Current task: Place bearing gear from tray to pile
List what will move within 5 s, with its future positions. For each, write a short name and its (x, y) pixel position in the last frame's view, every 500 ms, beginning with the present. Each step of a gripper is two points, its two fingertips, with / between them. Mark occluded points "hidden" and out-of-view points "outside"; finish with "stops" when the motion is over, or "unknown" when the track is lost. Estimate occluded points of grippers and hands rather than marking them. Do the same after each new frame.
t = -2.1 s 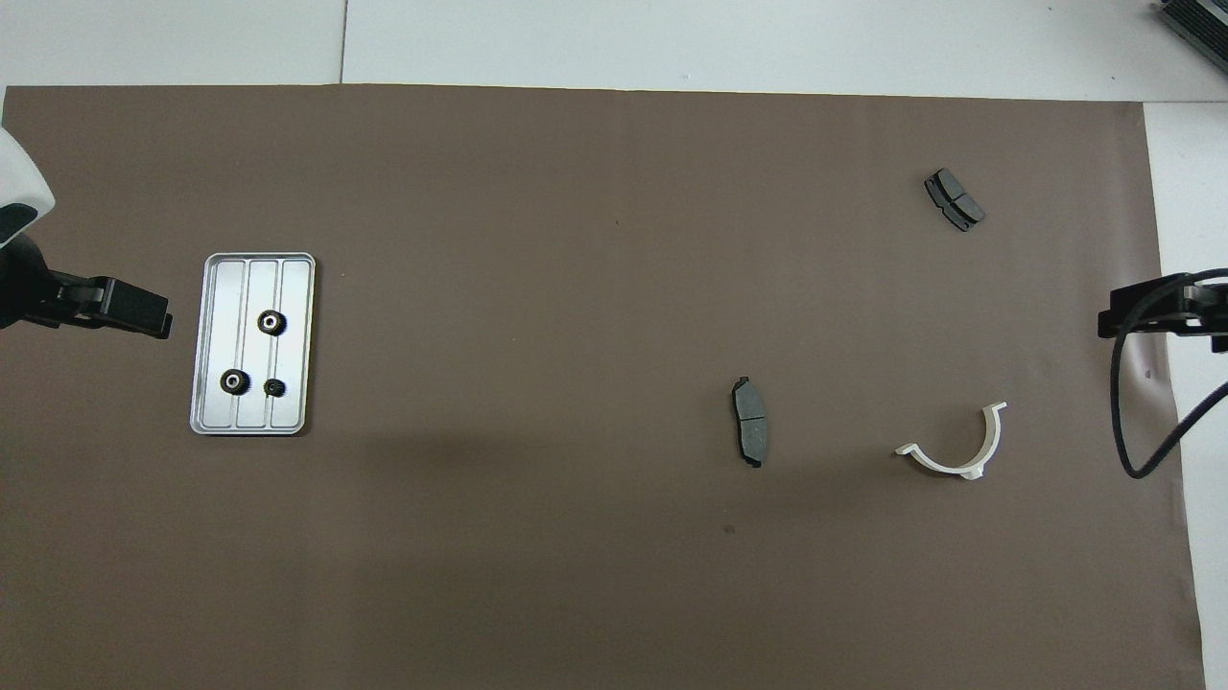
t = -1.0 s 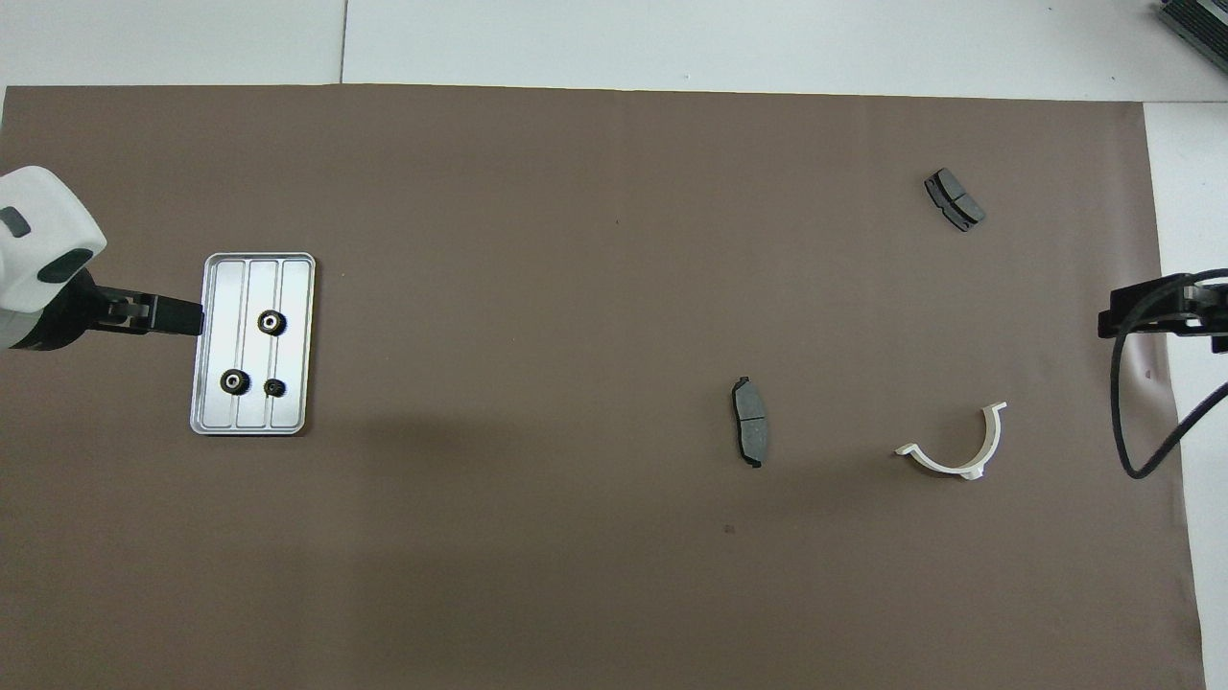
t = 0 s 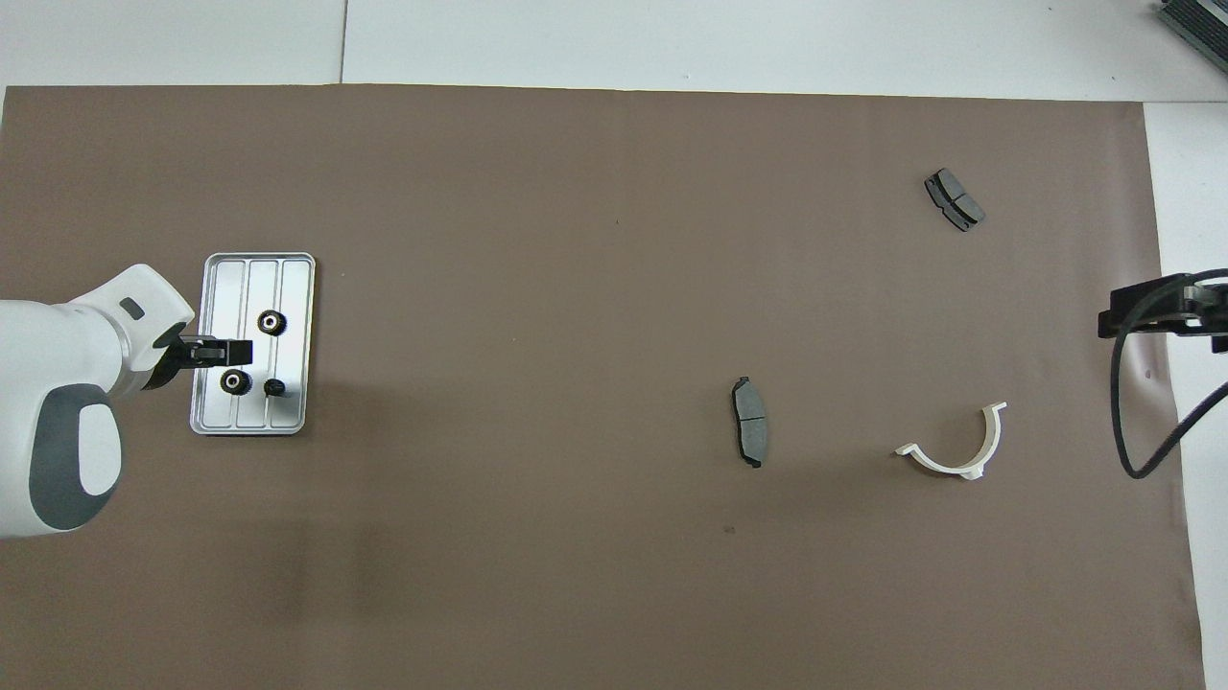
black bearing gear: (234, 381) (234, 381) (234, 381) (234, 381) (234, 381) (234, 381) (233, 380) (243, 366) (301, 326) hidden hidden
robot's left gripper: (241, 346)/(176, 345) (240, 355)/(180, 355) (243, 360)/(186, 359) (244, 356)/(187, 355) (252, 371)/(201, 369) (254, 380)/(207, 379) (243, 380)/(218, 379) (237, 365)/(212, 364) (340, 311)/(315, 305) (468, 290)/(443, 281) (582, 268)/(558, 258)
robot's right gripper: (1215, 338)/(1109, 324) (1215, 338)/(1109, 324) (1215, 338)/(1109, 324) (1215, 338)/(1109, 324) (1215, 338)/(1109, 324) (1215, 338)/(1108, 324) (1215, 338)/(1108, 324) (1215, 338)/(1108, 324) (1215, 338)/(1108, 324) (1217, 331)/(1110, 317) (1207, 314)/(1102, 301)

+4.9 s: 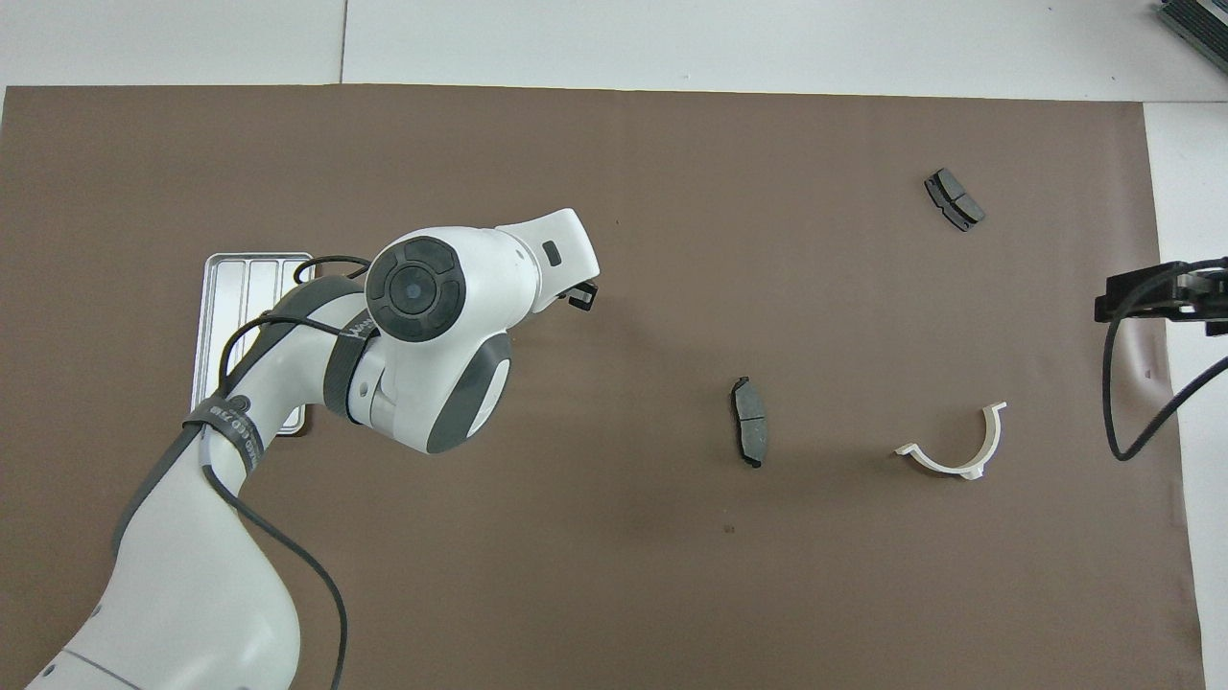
robot's left gripper: (570, 272)/(546, 262) (635, 265)/(613, 255) (655, 286)/(633, 275) (667, 298)/(607, 274) (555, 288)/(482, 270) (376, 278)/(296, 275) (310, 286)/(235, 292) (299, 313)/(229, 319) (301, 316)/(235, 320) (302, 316)/(243, 318) (290, 316)/(247, 317)
robot's right gripper: (1210, 322)/(1105, 309) (1145, 270)/(1050, 260) (1000, 232)/(920, 230) (929, 231)/(853, 227) (774, 256)/(703, 253) (683, 284)/(619, 289) (673, 277)/(628, 281) (669, 281)/(627, 286) (667, 284)/(628, 289) stops

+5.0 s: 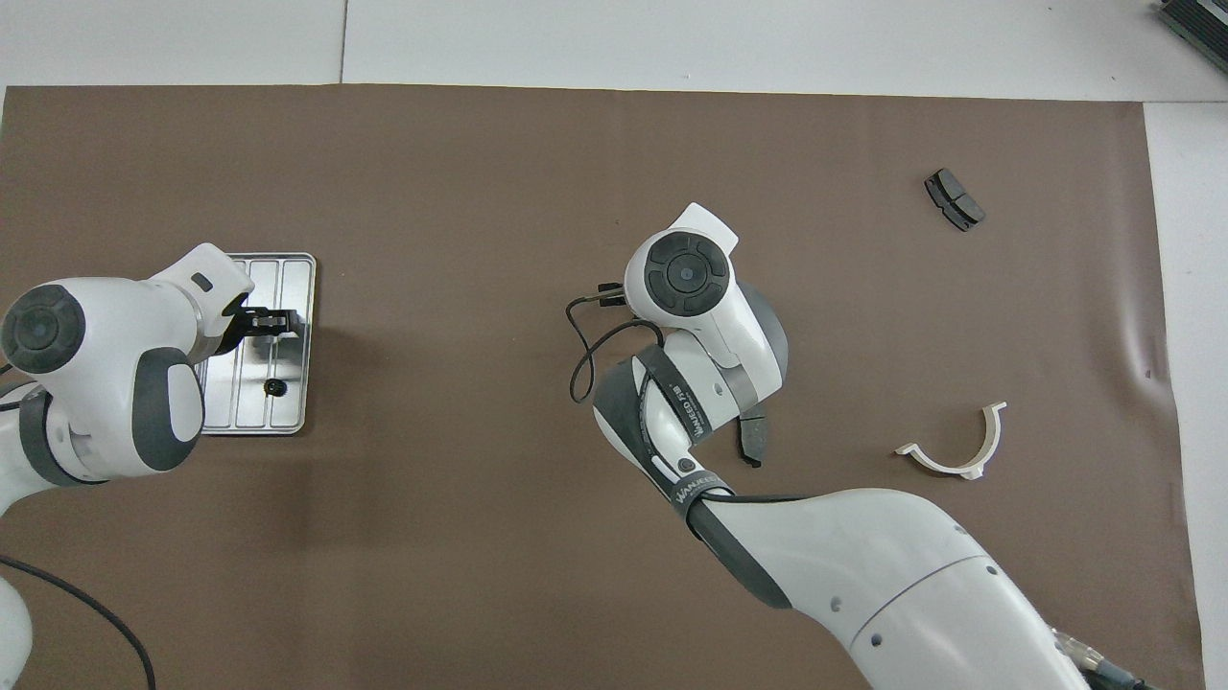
black bearing gear: (272, 322) (271, 311) (320, 230) hidden hidden hidden hidden (641, 274) hidden hidden hidden
robot's left gripper: (288, 316)/(249, 317) (280, 302)/(255, 303) (332, 216)/(305, 212) (509, 237)/(483, 227) (604, 266)/(581, 255) (638, 274)/(616, 262) (666, 271)/(623, 249) (565, 274)/(499, 242) (369, 297)/(295, 280) (291, 324)/(217, 319) (288, 356)/(216, 353)
robot's right gripper: (661, 289)/(637, 291) (833, 210)/(807, 209) (959, 268)/(934, 267) (953, 309)/(926, 308) (991, 287)/(924, 284) (988, 237)/(912, 234) (863, 233)/(789, 230) (758, 252)/(687, 253) (684, 250)/(618, 256) (667, 266)/(619, 273) (666, 273)/(621, 279)

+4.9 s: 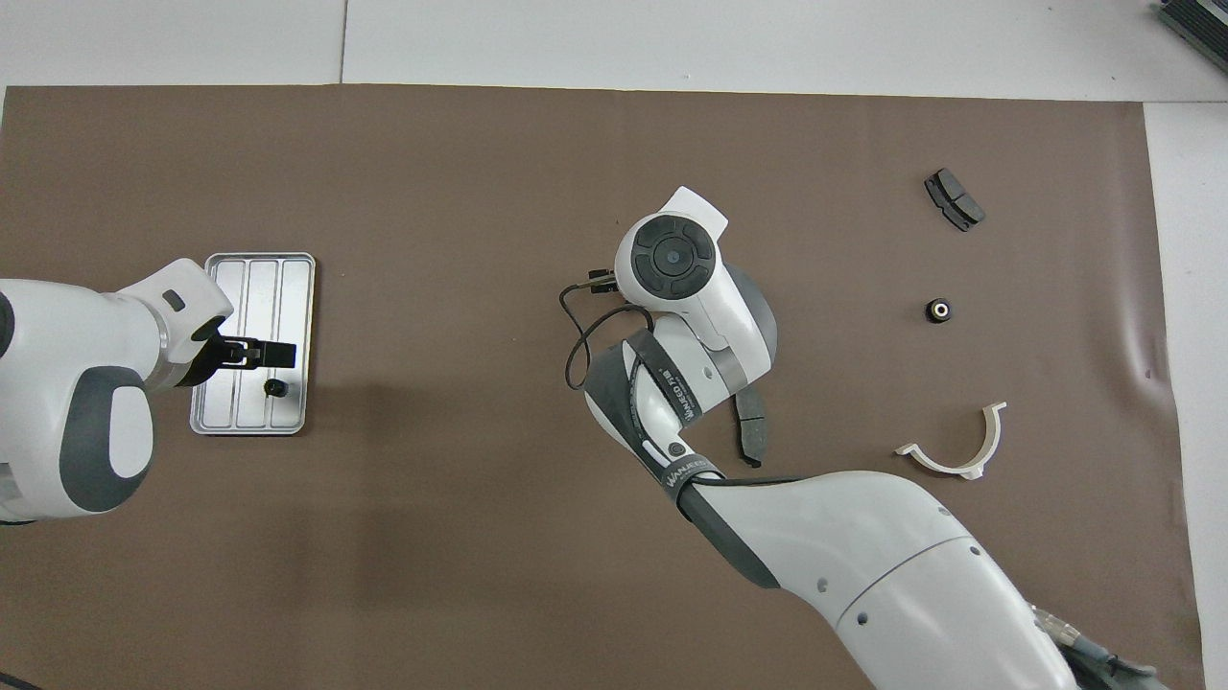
small black bearing gear: (274, 387) (274, 387) (274, 387) (274, 387) (274, 387) (272, 372) (311, 296) hidden hidden hidden hidden
robot's left gripper: (286, 352)/(214, 349) (294, 370)/(226, 368) (284, 373)/(232, 373) (285, 377)/(239, 377) (284, 377)/(247, 378) (277, 374)/(258, 374) (313, 283)/(295, 280) (445, 248)/(428, 241) (596, 269)/(580, 262) (647, 272)/(632, 264) (663, 287)/(630, 271)
robot's right gripper: (667, 272)/(620, 279) (655, 274)/(631, 278) (716, 241)/(690, 241) (884, 291)/(858, 289) (891, 332)/(867, 330) (909, 316)/(854, 310) (956, 256)/(879, 247) (976, 232)/(894, 218) (924, 216)/(846, 206) (850, 226)/(777, 222) (828, 237)/(758, 235)

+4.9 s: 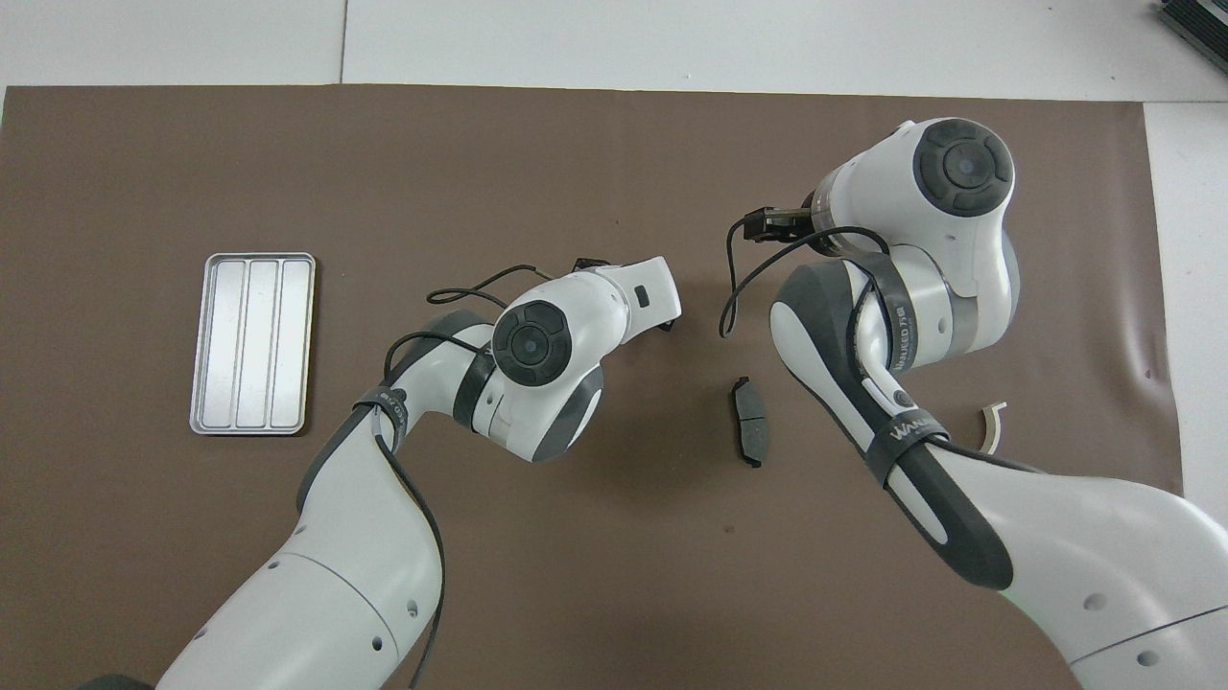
robot's left gripper: (657, 285)/(632, 272) (639, 289)/(577, 262) (469, 309)/(400, 282) (292, 313)/(208, 294) (180, 303)/(79, 283) (171, 321)/(71, 303) (149, 340)/(50, 328) (145, 328)/(42, 313) (147, 307)/(44, 293) (152, 289)/(51, 276) (154, 300)/(52, 289)
robot's right gripper: (832, 235)/(762, 232) (790, 242)/(721, 243) (676, 278)/(611, 285) (664, 274)/(617, 280) (660, 279)/(623, 283) (650, 278)/(633, 280) (741, 229)/(722, 229) (892, 225)/(874, 224) (891, 238)/(852, 236) (991, 237)/(918, 222) (1061, 297)/(980, 282)

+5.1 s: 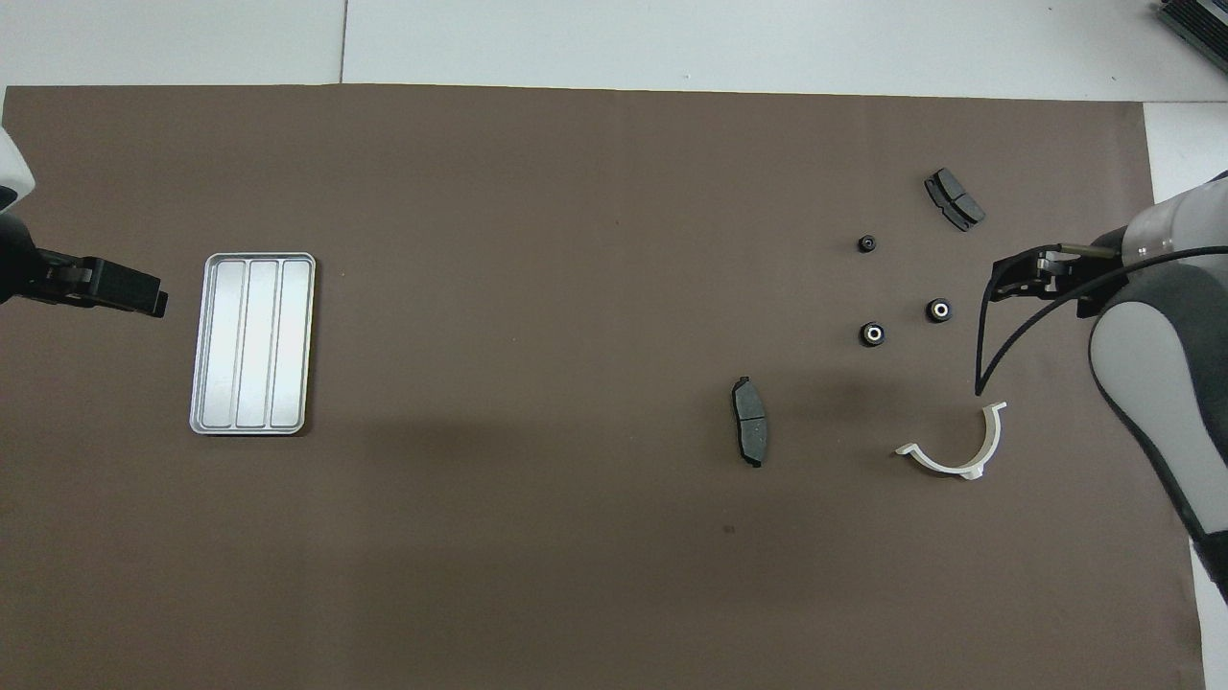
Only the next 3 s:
robot's right gripper: (1078, 305)/(995, 290) (1162, 321)/(1066, 307) (1177, 325)/(1077, 313) (1177, 316)/(1077, 307) (1197, 309)/(1092, 301) (1186, 307)/(1082, 301) (1186, 307)/(1081, 301)

